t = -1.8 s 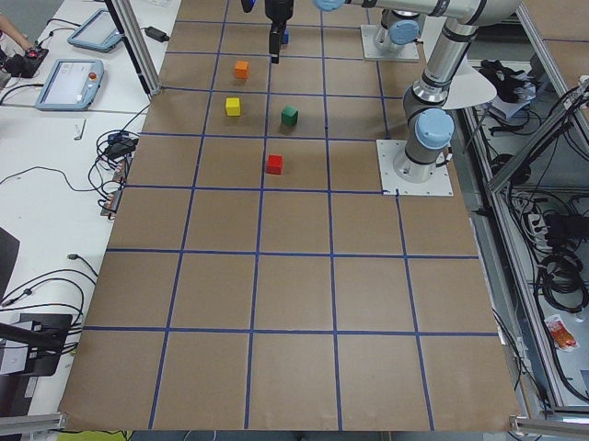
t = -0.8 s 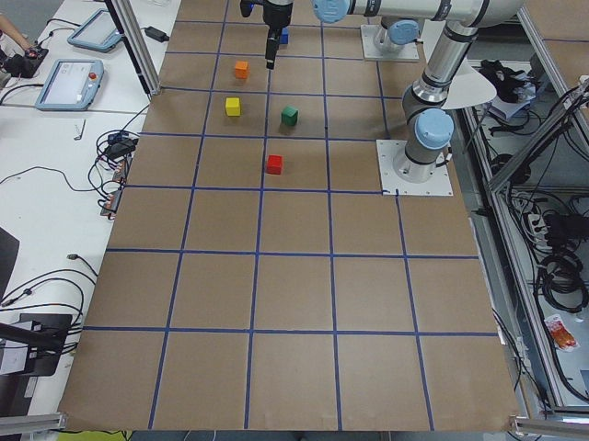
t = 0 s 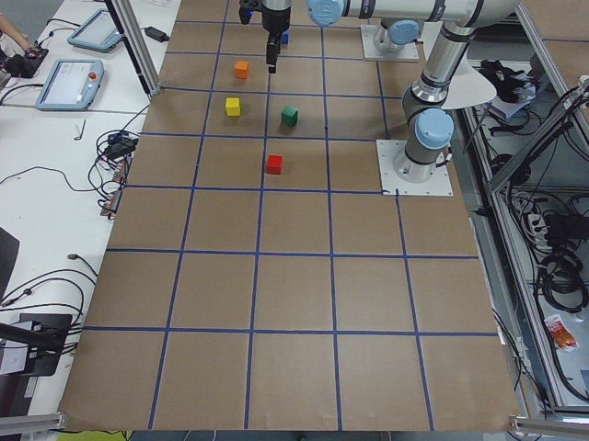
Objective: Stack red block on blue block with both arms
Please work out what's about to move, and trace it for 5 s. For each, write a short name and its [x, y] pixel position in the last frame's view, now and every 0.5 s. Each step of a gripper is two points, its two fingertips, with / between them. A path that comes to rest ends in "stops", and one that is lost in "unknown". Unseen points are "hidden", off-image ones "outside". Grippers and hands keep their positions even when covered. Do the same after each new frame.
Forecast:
red block: [274, 164] [274, 164] [274, 164] [274, 164] [274, 163] [273, 161] [275, 135] [276, 110] [277, 86] stops
robot's left gripper: [272, 74]/[277, 56] [267, 101]/[272, 82] [264, 135]/[269, 115] [266, 160]/[272, 141] [274, 170]/[279, 151] [265, 159]/[269, 149] [258, 111]/[260, 102] [269, 88]/[271, 79] [276, 90]/[277, 80] [267, 86]/[270, 70] [259, 76]/[266, 60]

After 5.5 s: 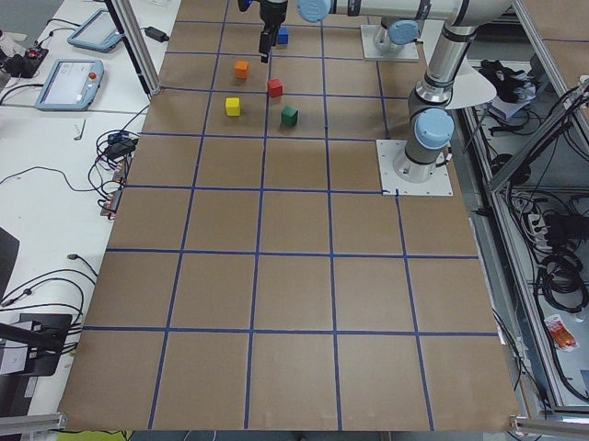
robot's left gripper: [266, 61]/[274, 46] [271, 63]/[278, 47] [281, 75]/[283, 57] [282, 76]/[283, 58] [282, 76]/[284, 58] [282, 76]/[284, 58] [282, 76]/[284, 57] [282, 75]/[284, 57] [282, 74]/[283, 55] stops
robot's right gripper: outside outside outside outside [285, 5]/outside [279, 32]/[284, 22] [278, 54]/[283, 43] [277, 63]/[283, 52] [274, 70]/[285, 60] [272, 77]/[287, 69] [272, 81]/[288, 75]

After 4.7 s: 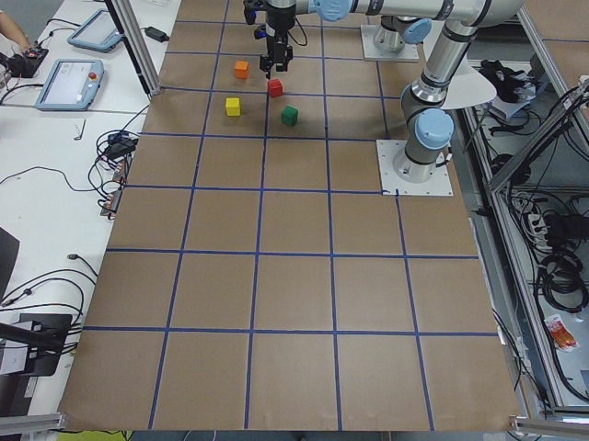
red block: [275, 87] [275, 87] [275, 87] [274, 87] [274, 87] [272, 65] [271, 28] hidden hidden hidden hidden
robot's right gripper: [272, 79]/[288, 71] [270, 81]/[287, 75] [267, 85]/[284, 78] [267, 89]/[284, 82] [271, 90]/[282, 86] [269, 69]/[278, 64] [271, 31]/[278, 24] [278, 10]/[281, 3] [281, 9]/[282, 3] [285, 16]/[283, 10] [286, 22]/[285, 16]

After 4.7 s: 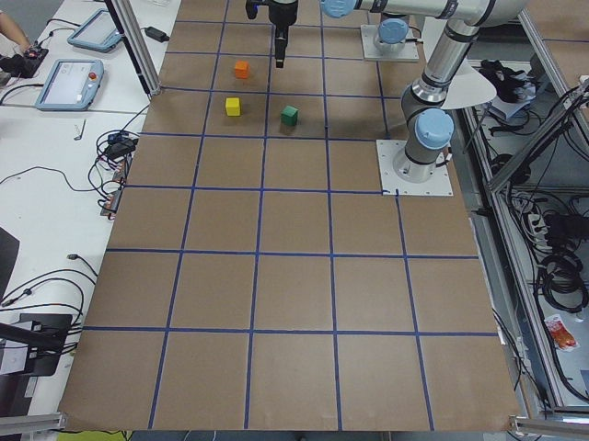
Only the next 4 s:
robot's right gripper: [286, 19]/[284, 12] [286, 23]/[285, 17] [288, 25]/[286, 19] [288, 28]/[286, 21] [288, 28]/[286, 21] [288, 28]/[287, 22] [288, 28]/[287, 21] [285, 22]/[284, 11] outside

